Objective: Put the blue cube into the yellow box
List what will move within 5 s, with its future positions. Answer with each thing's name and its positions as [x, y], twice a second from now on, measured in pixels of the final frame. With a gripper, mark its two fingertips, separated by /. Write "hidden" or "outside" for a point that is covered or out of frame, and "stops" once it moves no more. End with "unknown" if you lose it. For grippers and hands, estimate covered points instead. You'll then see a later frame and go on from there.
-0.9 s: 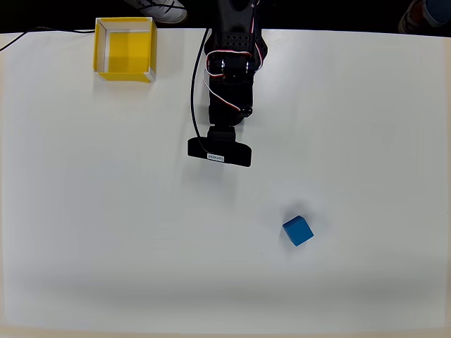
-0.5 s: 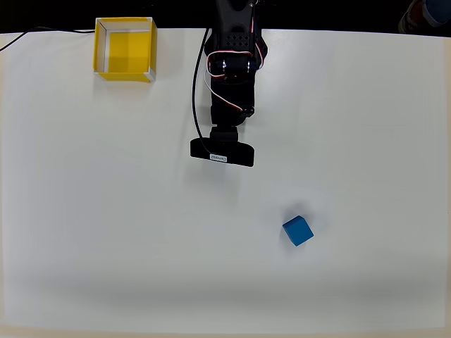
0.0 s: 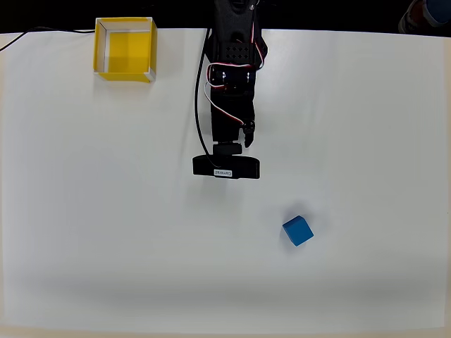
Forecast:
blue cube: [298, 231] [298, 231] [298, 231] [298, 231] [298, 231] [298, 231] [282, 238] [250, 238] [167, 209] [85, 179] [90, 131]
gripper: [228, 151]/[243, 151] [242, 196]/[283, 194] [258, 222]/[300, 217] [269, 234]/[309, 226] [279, 243]/[317, 233] [288, 246]/[321, 235] [290, 247]/[307, 240] [238, 257]/[256, 255] [160, 242]/[178, 247] [79, 170]/[92, 183] [62, 85]/[68, 102]

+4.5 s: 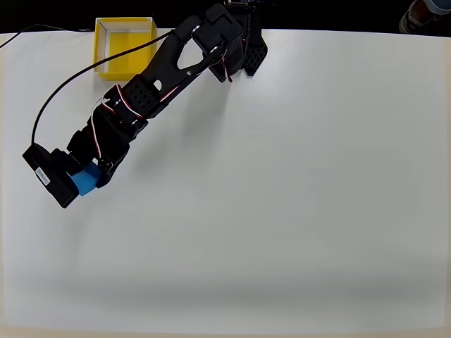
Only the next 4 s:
blue cube: [85, 179] [90, 131] [96, 83] [104, 46] [122, 52] [133, 56] stops
gripper: [79, 170]/[92, 183] [62, 85]/[68, 102] [95, 51]/[98, 70] [113, 38]/[112, 56] [120, 39]/[119, 59] [125, 39]/[127, 63] [143, 71]/[148, 80] [178, 111]/[178, 112] [215, 127]/[215, 127]

